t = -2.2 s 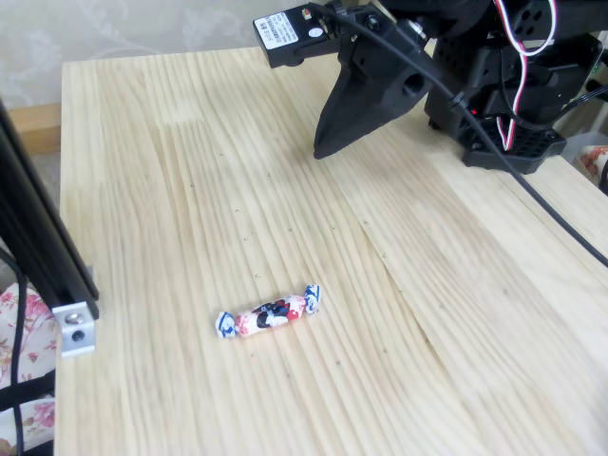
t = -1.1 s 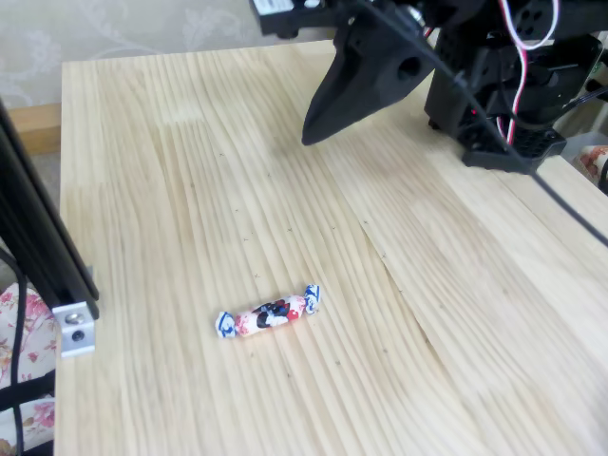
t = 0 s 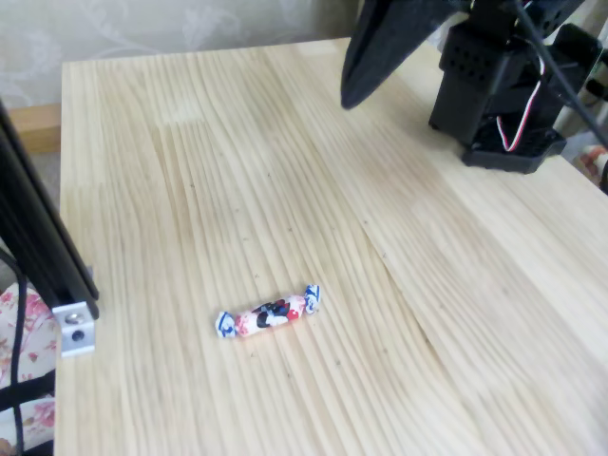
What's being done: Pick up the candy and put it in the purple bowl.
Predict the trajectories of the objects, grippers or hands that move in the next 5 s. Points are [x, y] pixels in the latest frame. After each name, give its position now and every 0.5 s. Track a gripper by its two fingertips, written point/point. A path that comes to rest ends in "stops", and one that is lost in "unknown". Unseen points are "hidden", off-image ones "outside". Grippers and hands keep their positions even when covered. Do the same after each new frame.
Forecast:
wrapped candy: [269, 314] [269, 314] [269, 314] [269, 314] [269, 314] [269, 314] [270, 331] [242, 340] [226, 346] stops
black robot gripper: [347, 108]/[343, 103] [327, 179]/[323, 172] [308, 250]/[303, 242] [303, 287]/[278, 249] [299, 320]/[263, 259] [297, 346]/[266, 274] [292, 344]/[280, 317] [299, 306]/[292, 291] [297, 300]/[283, 282] [284, 338]/[245, 298] [270, 377]/[206, 314]

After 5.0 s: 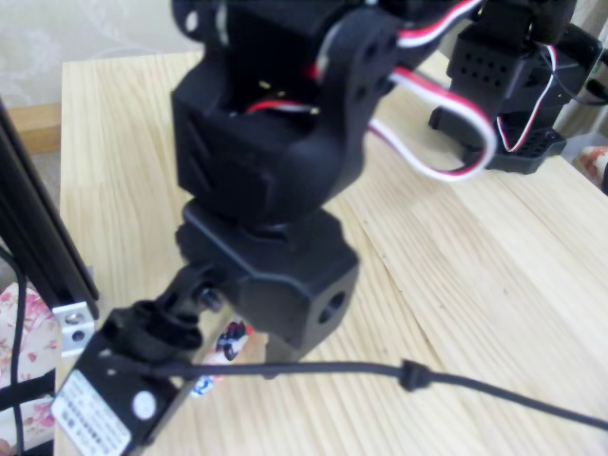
wrapped candy: [226, 346] [244, 348] [261, 351] [320, 302] [374, 253] hidden hidden hidden hidden hidden hidden
black robot gripper: [270, 377]/[206, 314] [273, 373]/[229, 327] [276, 369]/[252, 340] [327, 319]/[309, 293] [378, 269]/[362, 243] outside outside outside outside outside outside

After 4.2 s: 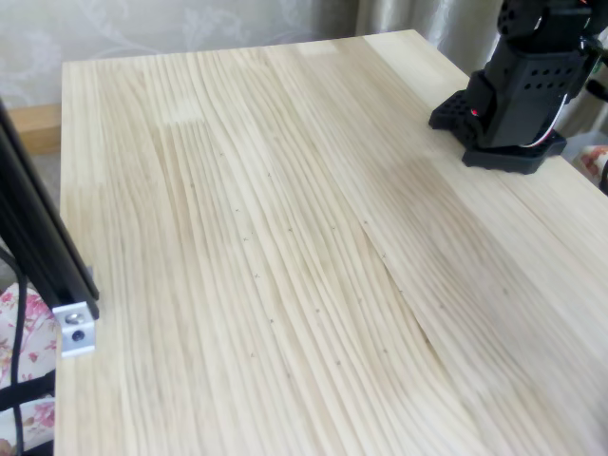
black robot gripper: outside outside outside [326, 188]/[322, 182] [315, 167]/[312, 162] [304, 147]/[302, 142] [300, 140]/[299, 136] [299, 138]/[297, 134] [298, 135]/[296, 131] stops

